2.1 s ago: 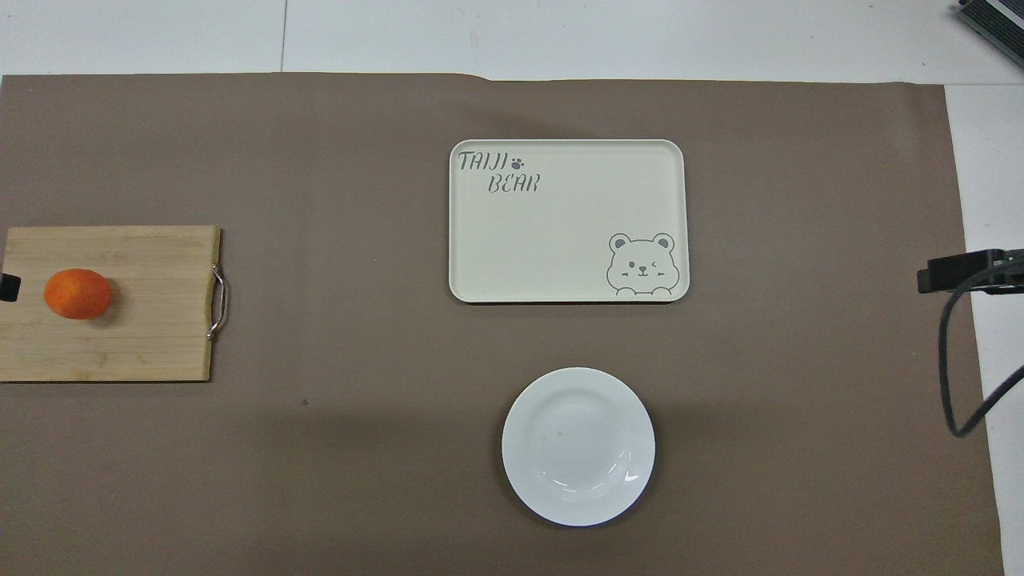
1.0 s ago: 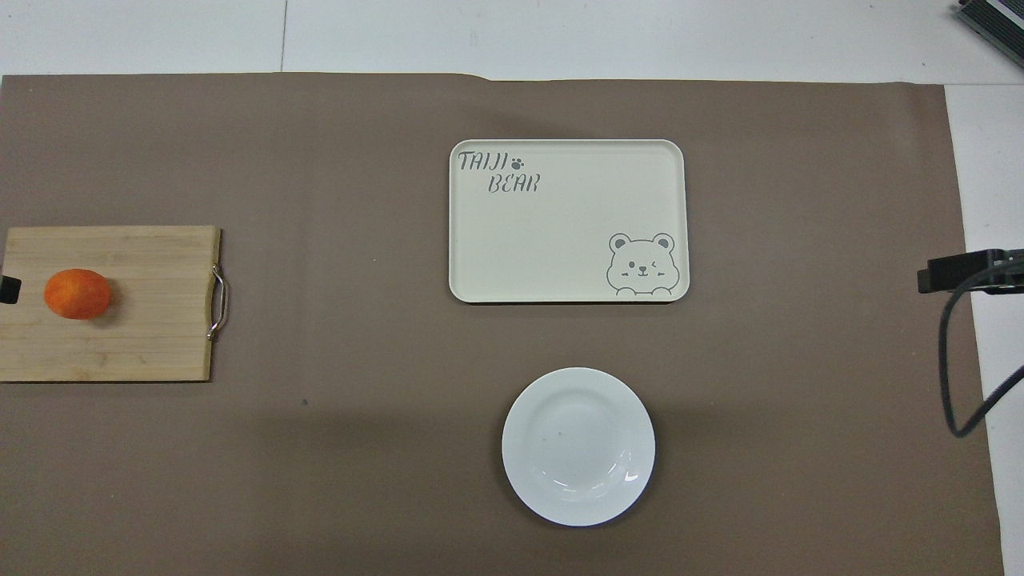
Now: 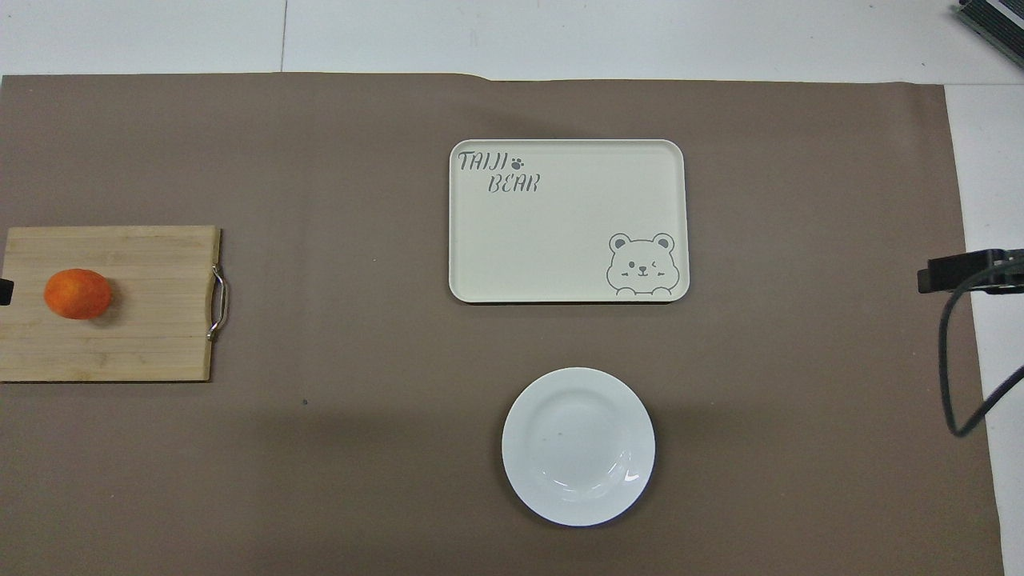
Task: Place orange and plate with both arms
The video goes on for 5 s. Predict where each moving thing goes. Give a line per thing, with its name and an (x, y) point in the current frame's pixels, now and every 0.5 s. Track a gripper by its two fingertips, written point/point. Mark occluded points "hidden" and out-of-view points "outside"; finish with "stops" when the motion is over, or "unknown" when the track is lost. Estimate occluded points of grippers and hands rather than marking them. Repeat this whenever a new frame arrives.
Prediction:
orange: (77, 294) (77, 294) (77, 294) (77, 294) (77, 294) (77, 294) (77, 294) (77, 294) (78, 291) (140, 279) (302, 283)
robot's left gripper: outside (1, 282)/outside (12, 282)/outside (29, 278)/outside (39, 287)/outside (47, 280)/outside (60, 285)/outside (86, 287)/(26, 289) (99, 284)/(50, 288) (145, 269)/(98, 268) (334, 272)/(288, 267)

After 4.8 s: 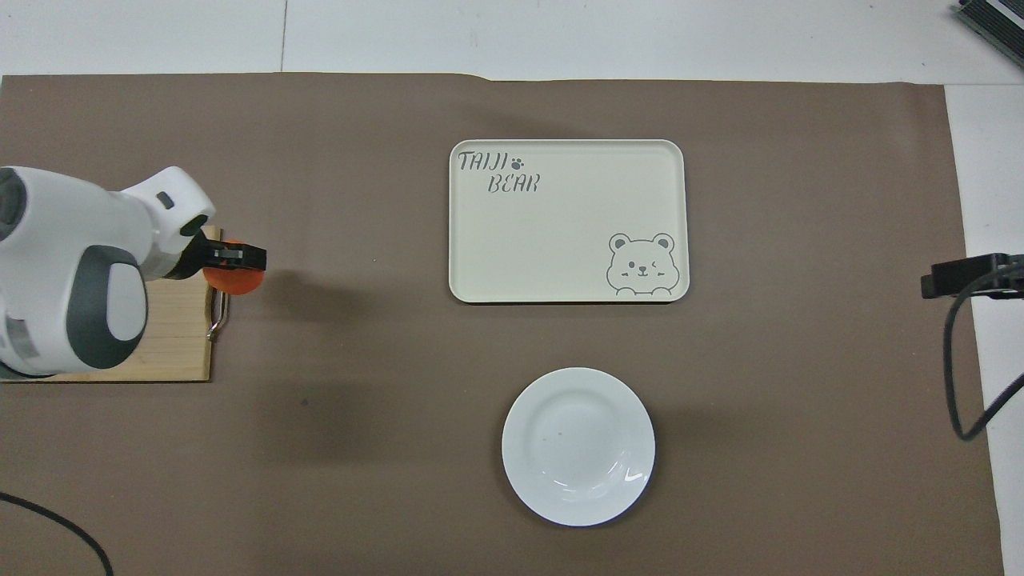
orange: (234, 269) (398, 304) hidden hidden hidden (570, 424) stops
robot's left gripper: (265, 261)/(219, 259) (443, 302)/(395, 298) (571, 390)/(520, 385) (598, 430)/(546, 423) (597, 419)/(535, 412) (520, 336)/(454, 334) (299, 268)/(226, 261) (175, 245)/(99, 241) (166, 244)/(90, 241) (163, 240)/(86, 236) (120, 249)/(36, 243)
robot's right gripper: (1022, 289)/(931, 287) (979, 296)/(894, 294) (920, 306)/(848, 307) (892, 320)/(831, 324) (874, 323)/(825, 329) (854, 330)/(808, 335) (793, 350)/(753, 351) (736, 383)/(701, 378) (694, 417)/(659, 409) (672, 444)/(638, 436) (652, 454)/(620, 445)

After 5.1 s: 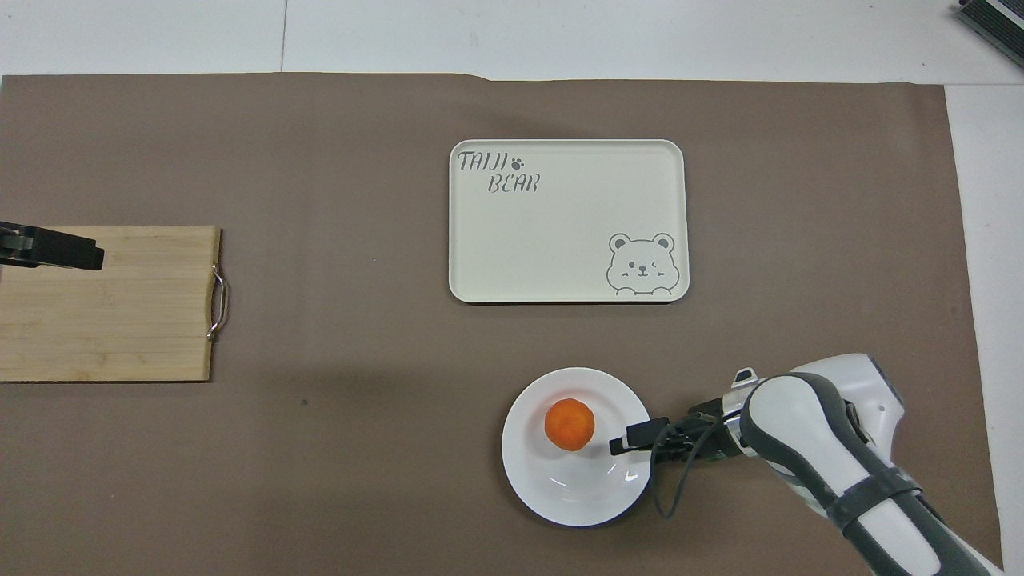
orange: (570, 424) (559, 420) (547, 406) (538, 363) (530, 277) (529, 214) (537, 199) (536, 214) stops
white round plate: (578, 446) (568, 444) (569, 430) (567, 389) (559, 305) (554, 242) (557, 230) (565, 234) stops
robot's left gripper: (95, 256)/(7, 248) (54, 284)/outside stops
robot's right gripper: (645, 457)/(613, 447) (628, 457)/(617, 454) (623, 441)/(621, 441) (628, 400)/(626, 400) (617, 311)/(616, 311) (605, 236)/(604, 235) (618, 247)/(617, 246) (617, 250)/(614, 247) (656, 249)/(623, 231) (748, 238)/(694, 227) (858, 278)/(790, 269)

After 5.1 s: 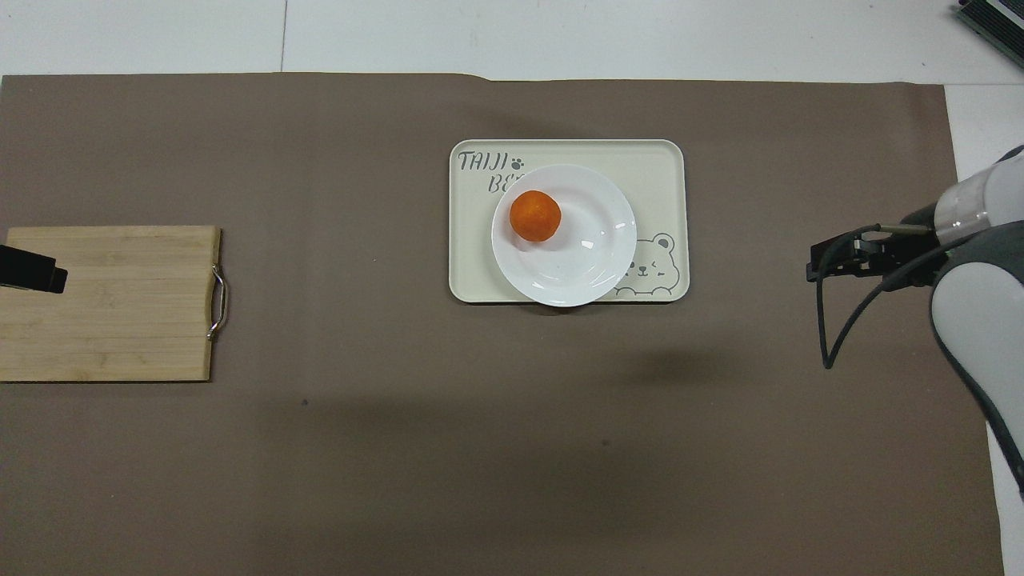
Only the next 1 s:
robot's right gripper: (881, 282)/(810, 273) (963, 289)/(879, 280) (994, 294)/(904, 285)

